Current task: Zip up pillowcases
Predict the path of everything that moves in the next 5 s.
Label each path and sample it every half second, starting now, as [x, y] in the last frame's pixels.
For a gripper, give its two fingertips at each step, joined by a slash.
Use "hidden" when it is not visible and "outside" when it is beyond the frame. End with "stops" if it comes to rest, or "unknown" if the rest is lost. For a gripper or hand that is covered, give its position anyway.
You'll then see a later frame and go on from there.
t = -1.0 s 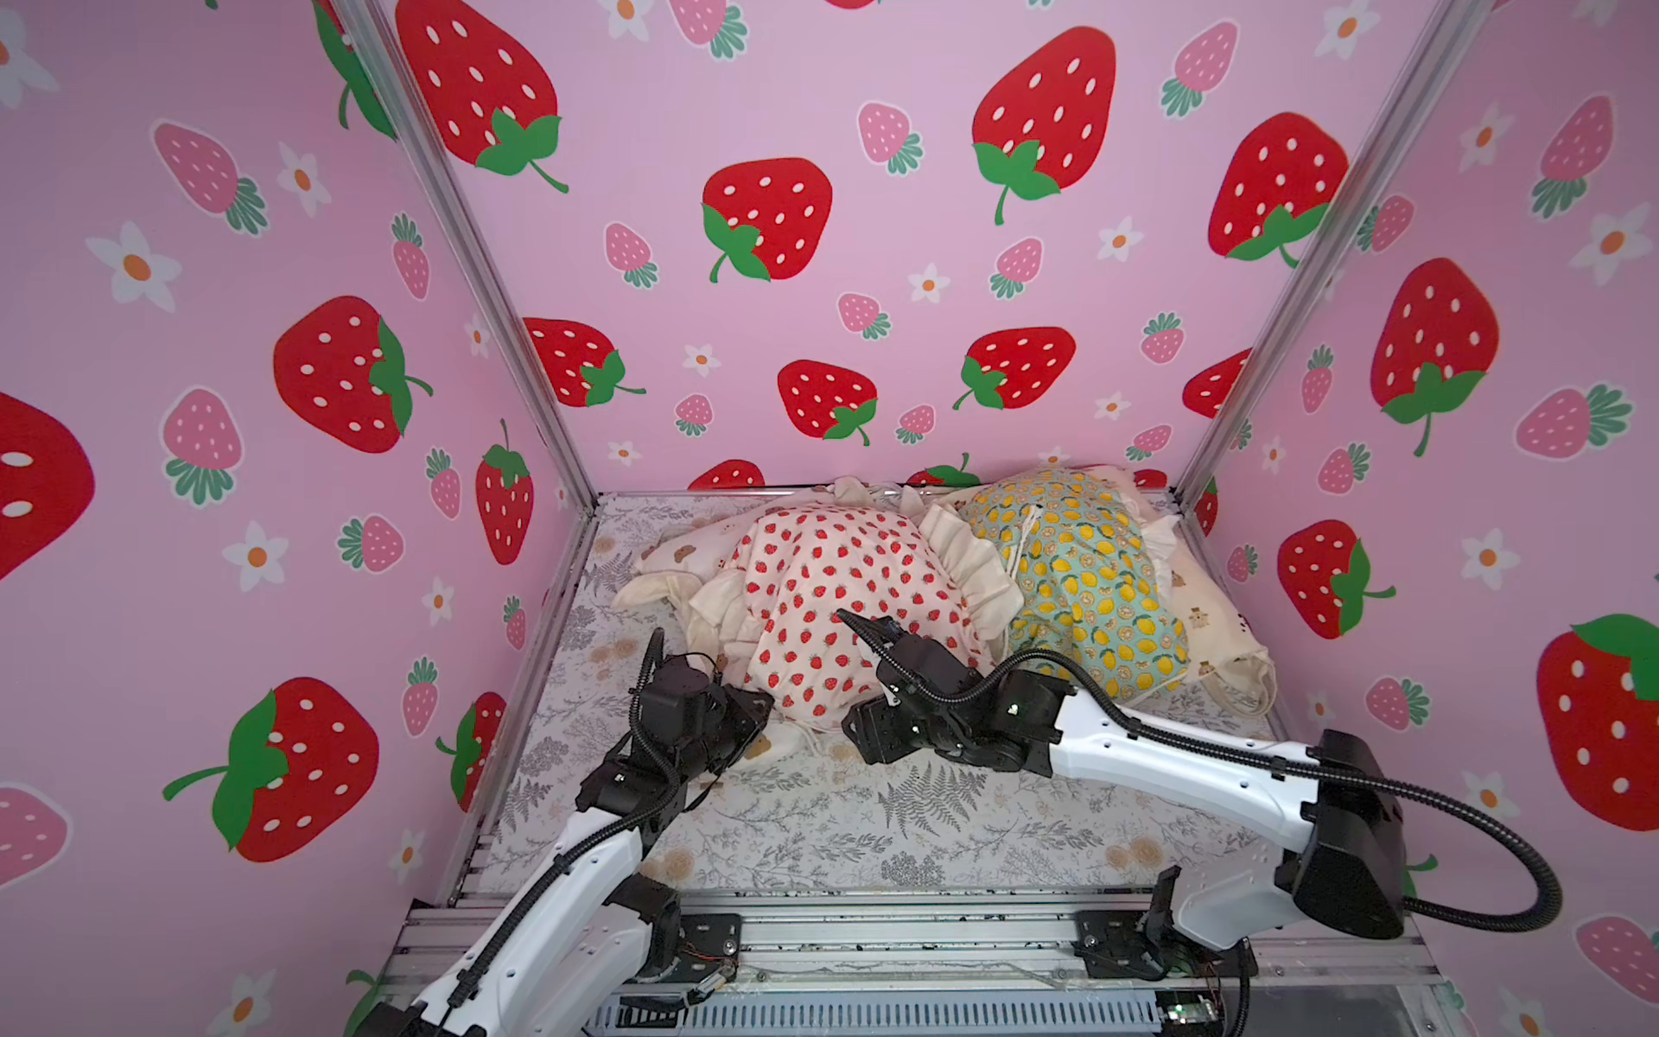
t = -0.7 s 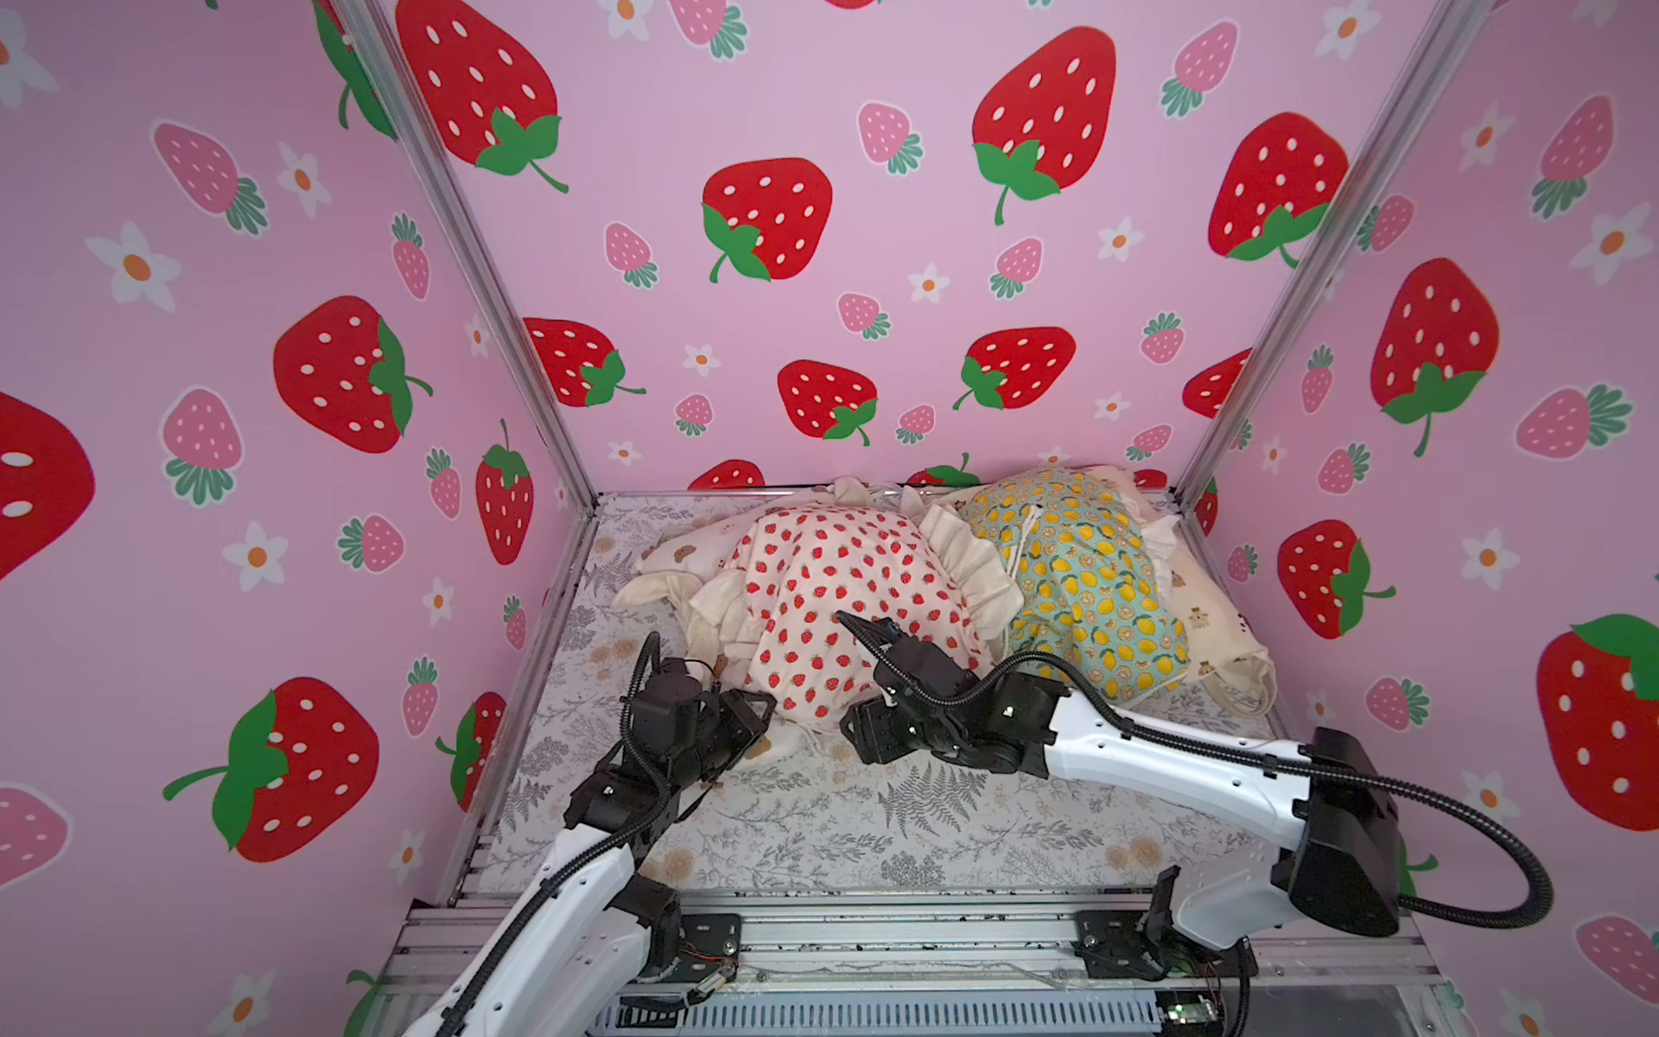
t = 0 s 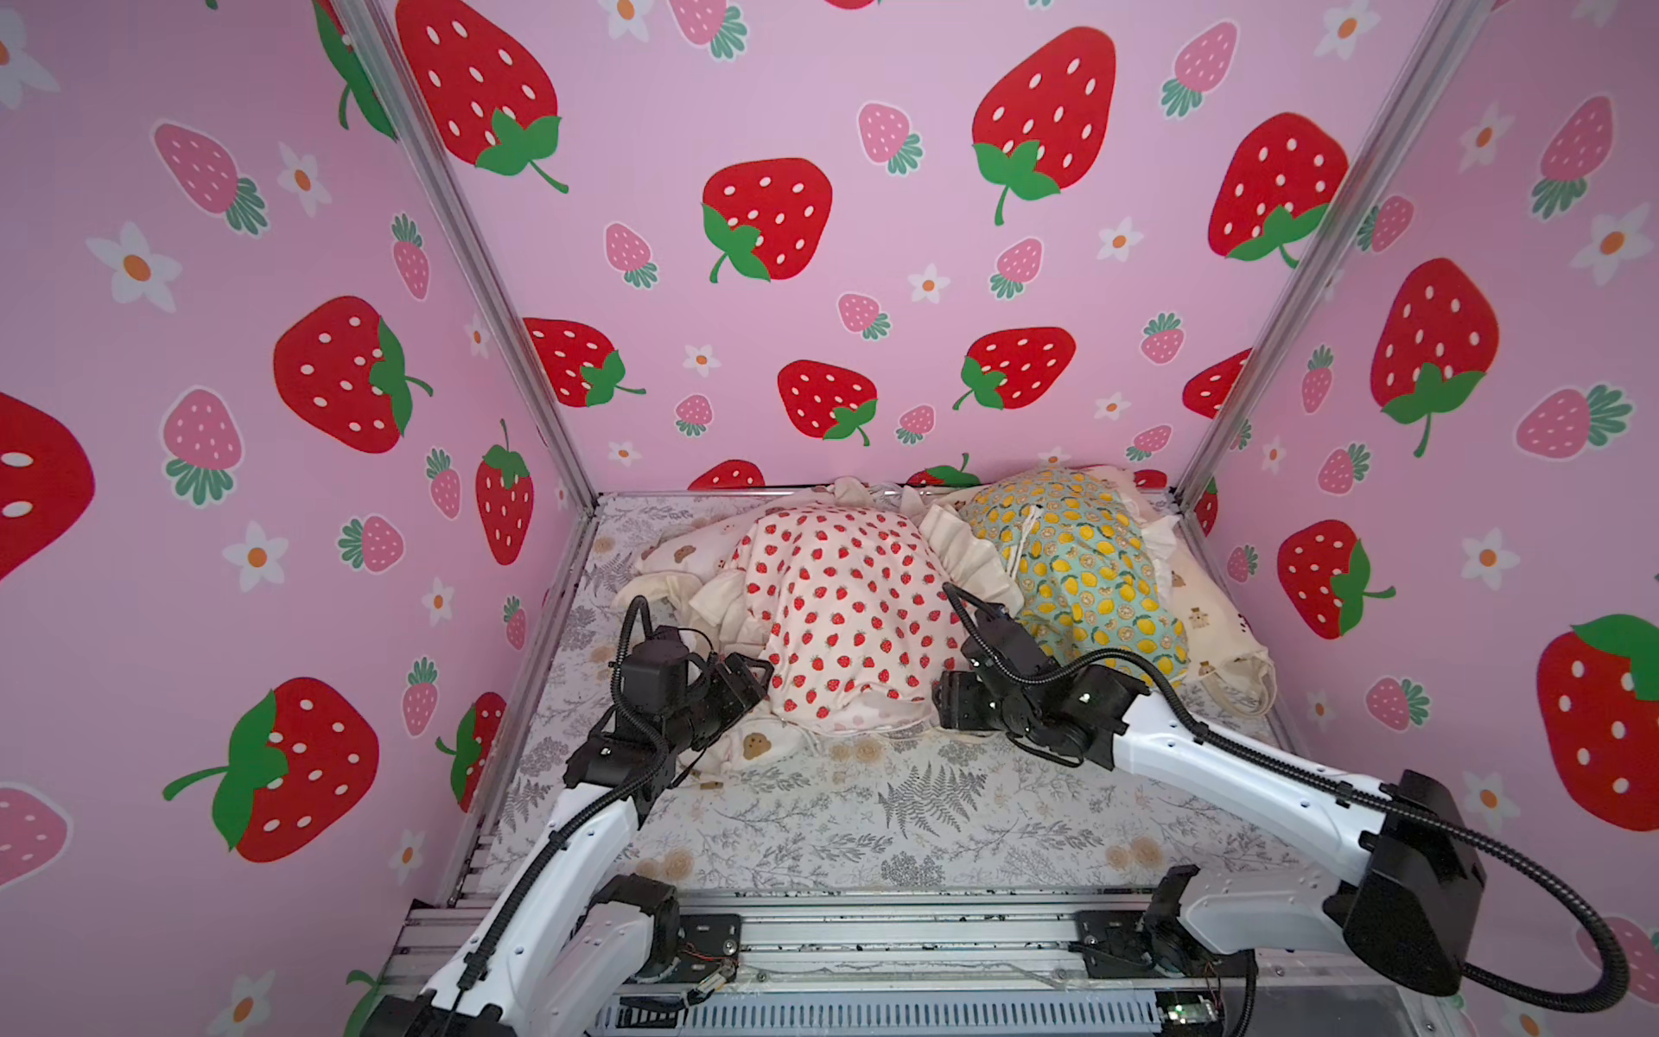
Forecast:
left gripper: [770, 661]/[772, 674] [786, 681]/[787, 692] [798, 691]/[798, 701] [804, 688]/[802, 699] [809, 682]/[806, 692] stops
right gripper: [933, 700]/[936, 684] [940, 669]/[942, 655] [926, 673]/[929, 660] [881, 727]/[886, 714] [839, 760]/[848, 744] [815, 765]/[828, 748] [818, 749]/[832, 734] [822, 734]/[836, 722] [827, 730]/[840, 718] stops

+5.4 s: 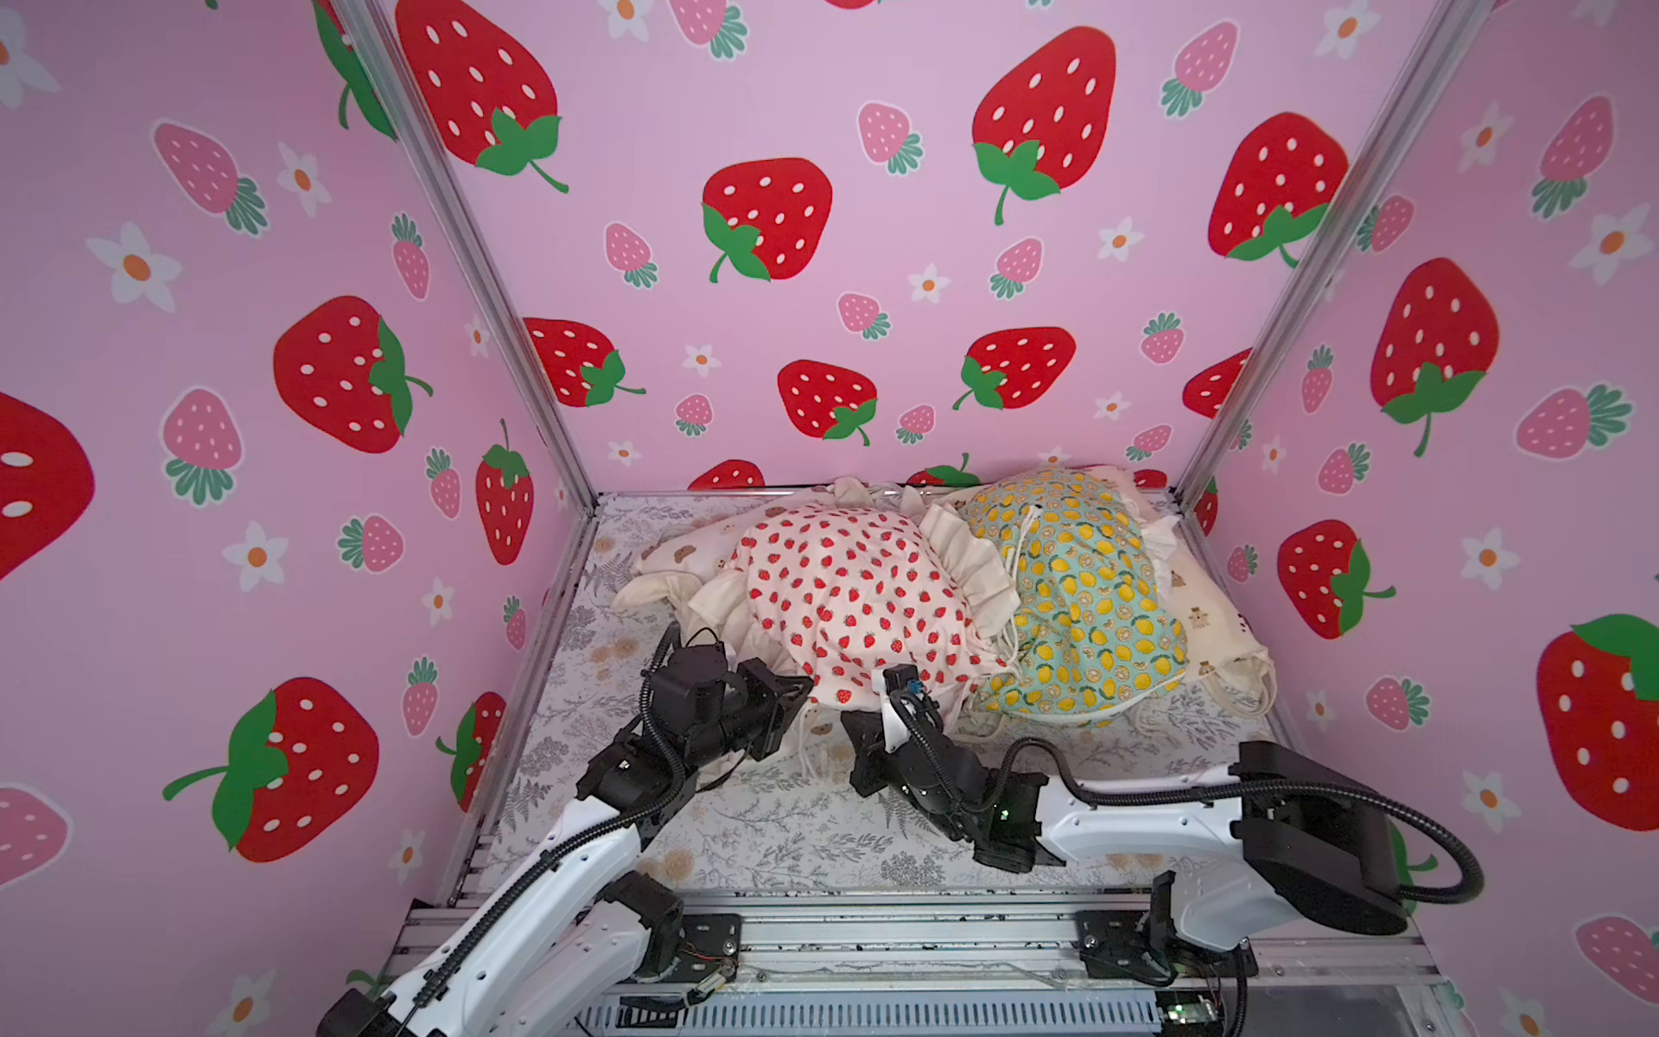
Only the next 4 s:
left gripper: [817, 677]/[814, 687] [796, 673]/[794, 683] [760, 661]/[757, 671] [726, 650]/[723, 661] [701, 644]/[703, 659] [673, 636]/[685, 660] [646, 627]/[666, 661] [683, 636]/[699, 664] [721, 646]/[731, 666]
right gripper: [840, 721]/[848, 710] [847, 719]/[855, 708] [872, 724]/[880, 714] [919, 719]/[927, 709] [969, 687]/[977, 671] [1017, 644]/[1027, 617] [1065, 601]/[1076, 563] [1087, 634]/[1096, 600] [1109, 666]/[1117, 638]

